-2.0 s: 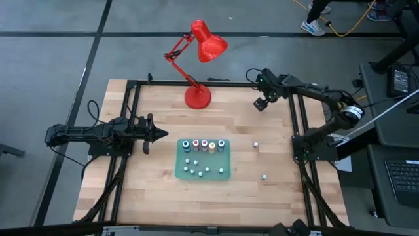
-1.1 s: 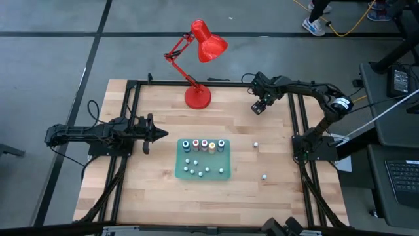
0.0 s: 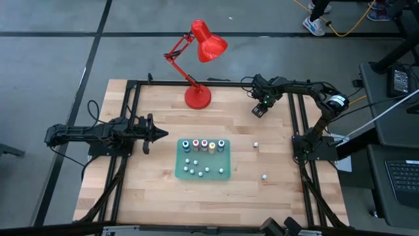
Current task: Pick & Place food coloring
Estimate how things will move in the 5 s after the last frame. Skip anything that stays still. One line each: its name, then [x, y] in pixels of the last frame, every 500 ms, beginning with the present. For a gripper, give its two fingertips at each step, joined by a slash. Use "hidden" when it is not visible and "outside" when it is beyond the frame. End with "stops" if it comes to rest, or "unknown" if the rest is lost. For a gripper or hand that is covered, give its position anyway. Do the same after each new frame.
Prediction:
robot's right gripper: [262, 110]/[265, 107] [261, 110]/[264, 106] [261, 108]/[264, 104] [261, 108]/[264, 105] [262, 108]/[263, 105] [242, 111]/[242, 109] [225, 139]/[224, 136] [220, 157]/[219, 154] [216, 171]/[215, 167] stops

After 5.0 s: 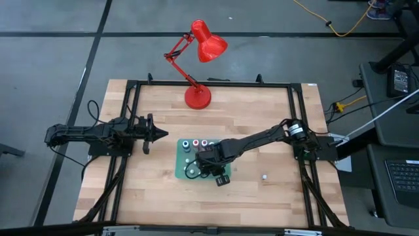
robot's right gripper: [213, 172]/[212, 169] [215, 173]/[213, 169] [214, 173]/[211, 167] [218, 158]/[217, 152] [240, 134]/[241, 128] [257, 140]/[260, 132] [253, 145]/[257, 135] [253, 147]/[257, 138] [254, 146]/[256, 142] [245, 144]/[246, 141] [226, 138]/[226, 134]

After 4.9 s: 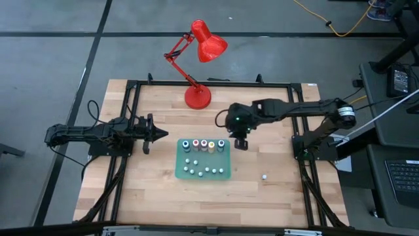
robot's right gripper: [230, 137]/[230, 134] [210, 151]/[209, 147] [207, 164]/[205, 160] [205, 163]/[203, 159] [202, 163]/[200, 159] [200, 163]/[199, 159] [202, 164]/[201, 160] [203, 164]/[202, 161] [199, 162]/[198, 158] [200, 166]/[199, 162] [204, 169]/[202, 166]

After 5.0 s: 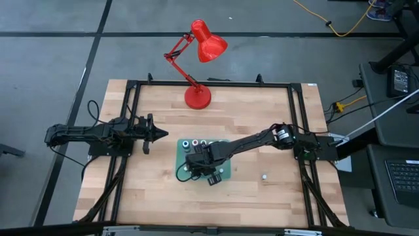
robot's right gripper: [204, 169]/[202, 166] [202, 170]/[201, 166] [202, 172]/[200, 166] [202, 170]/[199, 164] [201, 165]/[198, 159] [224, 156]/[223, 148] [261, 169]/[262, 162] [263, 175]/[268, 167] [259, 179]/[266, 173] [262, 179]/[267, 176] [263, 177]/[267, 175]

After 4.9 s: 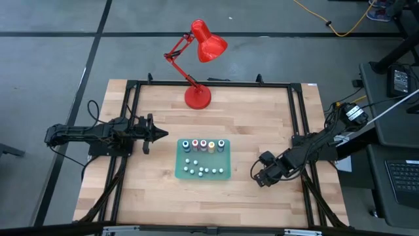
robot's right gripper: [264, 177]/[267, 175] [255, 178]/[257, 177] [229, 165]/[231, 164] [212, 163]/[213, 161] [214, 159]/[216, 157] [216, 163]/[218, 160] [216, 164]/[218, 161] [215, 165]/[218, 160] [216, 148]/[219, 142] [245, 110]/[246, 108] [262, 118]/[262, 118]

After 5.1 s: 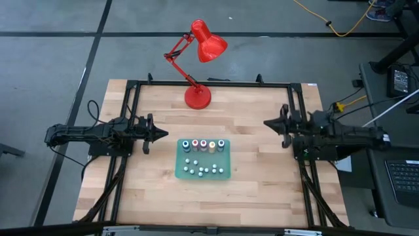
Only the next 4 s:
robot's right gripper: [263, 122]/[263, 122] [265, 126]/[265, 126] [261, 135]/[261, 134] stops

